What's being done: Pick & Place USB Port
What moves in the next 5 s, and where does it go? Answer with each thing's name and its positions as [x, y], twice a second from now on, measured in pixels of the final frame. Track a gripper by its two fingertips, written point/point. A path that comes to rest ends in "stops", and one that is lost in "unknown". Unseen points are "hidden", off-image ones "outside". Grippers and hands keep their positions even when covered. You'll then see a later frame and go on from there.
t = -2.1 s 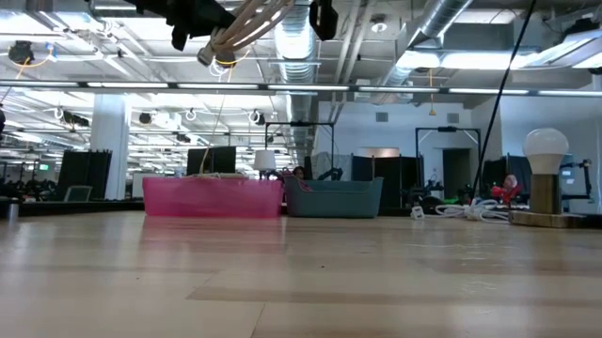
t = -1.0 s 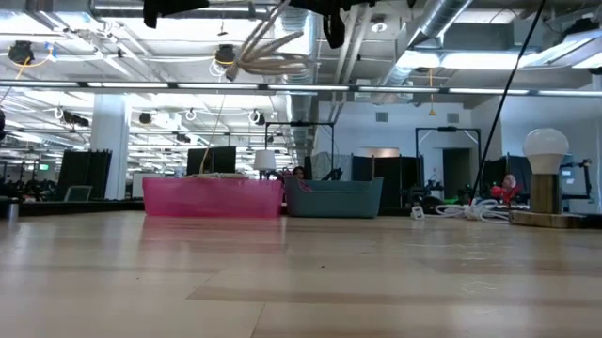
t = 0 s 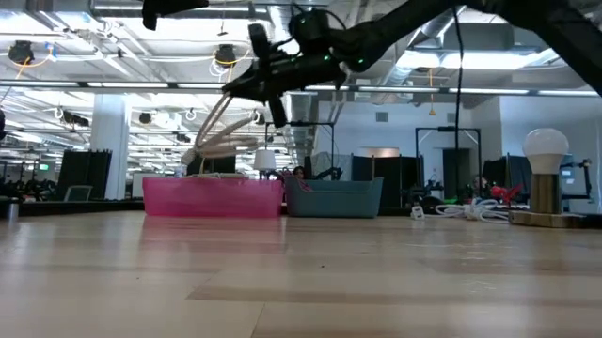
coiled white USB cable: [220, 140] [232, 146] [248, 143] [265, 135] [260, 145] [222, 160] [209, 163] stops
robot's right gripper: [224, 88]/[224, 88] [223, 110]/[225, 114] [238, 44]/[240, 56] [249, 69]/[251, 75] [250, 86]/[253, 92] [218, 114]/[221, 121] [231, 128]/[236, 133] [236, 69]/[238, 75] outside/[253, 3] outside outside

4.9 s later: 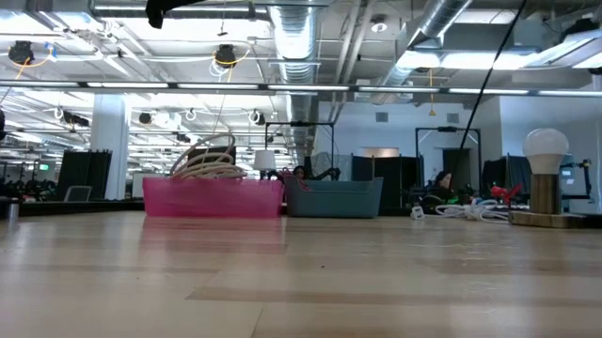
robot's left gripper: outside outside outside outside outside outside outside outside [149, 11]/[147, 6] [149, 13]/[147, 8] [157, 59]/[156, 56]
robot's right gripper: outside outside outside outside outside outside outside outside [488, 9]/[483, 15] [481, 39]/[477, 44] [475, 72]/[471, 76]

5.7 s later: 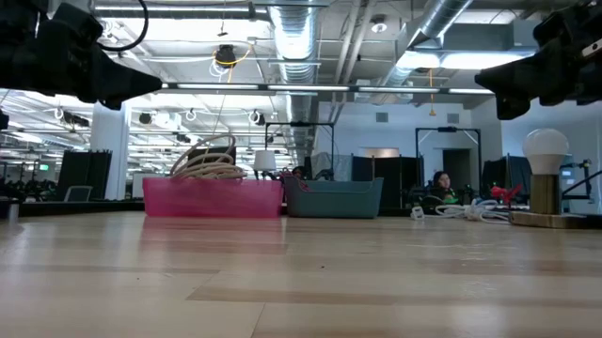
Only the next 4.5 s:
robot's left gripper: [162, 86]/[160, 84] [164, 110]/[163, 109] [158, 63]/[155, 61] [154, 61]/[150, 58] [141, 60]/[136, 56] [160, 76]/[157, 72] stops
robot's right gripper: [480, 75]/[476, 78] [478, 89]/[473, 93] [476, 90]/[472, 93] [467, 97]/[464, 99] stops

